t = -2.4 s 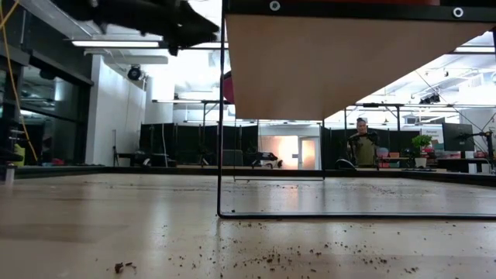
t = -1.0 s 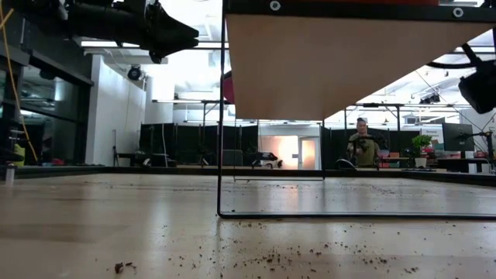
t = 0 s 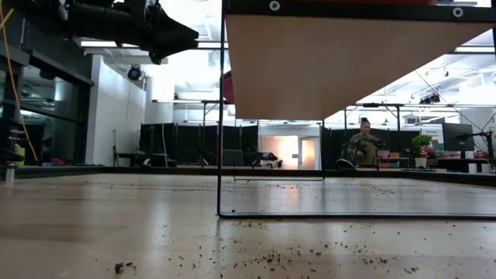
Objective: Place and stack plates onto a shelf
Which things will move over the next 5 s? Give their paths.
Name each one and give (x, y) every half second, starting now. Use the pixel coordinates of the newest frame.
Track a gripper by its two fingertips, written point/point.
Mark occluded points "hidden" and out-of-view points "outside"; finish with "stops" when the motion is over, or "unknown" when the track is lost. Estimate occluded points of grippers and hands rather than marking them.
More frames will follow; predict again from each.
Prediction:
robot's left gripper: (199, 44)/(199, 37) (199, 45)/(199, 38) (198, 46)/(199, 39) (198, 46)/(199, 39) (199, 45)/(199, 38) (199, 45)/(199, 38) (199, 44)/(199, 37) (199, 44)/(199, 37) (199, 44)/(199, 37) (199, 44)/(199, 37) (188, 32)/(187, 25)
robot's right gripper: outside outside outside outside outside outside outside (363, 21)/(363, 21) (359, 28)/(359, 28) (357, 19)/(361, 37) (412, 50)/(412, 55)

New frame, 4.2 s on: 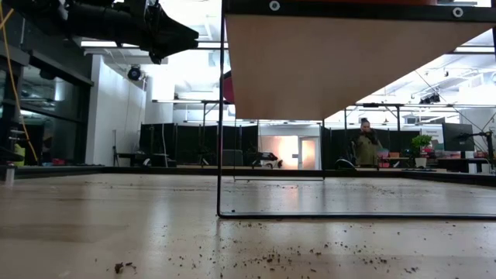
robot's left gripper: (199, 44)/(199, 37) (198, 44)/(198, 37) (187, 34)/(186, 27) (165, 17)/(160, 8) (138, 35)/(138, 35) (124, 39)/(124, 39) (122, 46)/(122, 46) (122, 45)/(122, 45) (122, 45)/(122, 45) (122, 45)/(122, 45) (117, 59)/(117, 59)
robot's right gripper: (358, 26)/(360, 31) (373, 25)/(374, 44) (416, 30)/(417, 38) (409, 30)/(407, 38) (407, 31)/(407, 32) (416, 41)/(416, 41) (404, 50)/(404, 50) (392, 57)/(392, 57) (391, 88)/(391, 88) (391, 89)/(391, 89) (394, 75)/(394, 75)

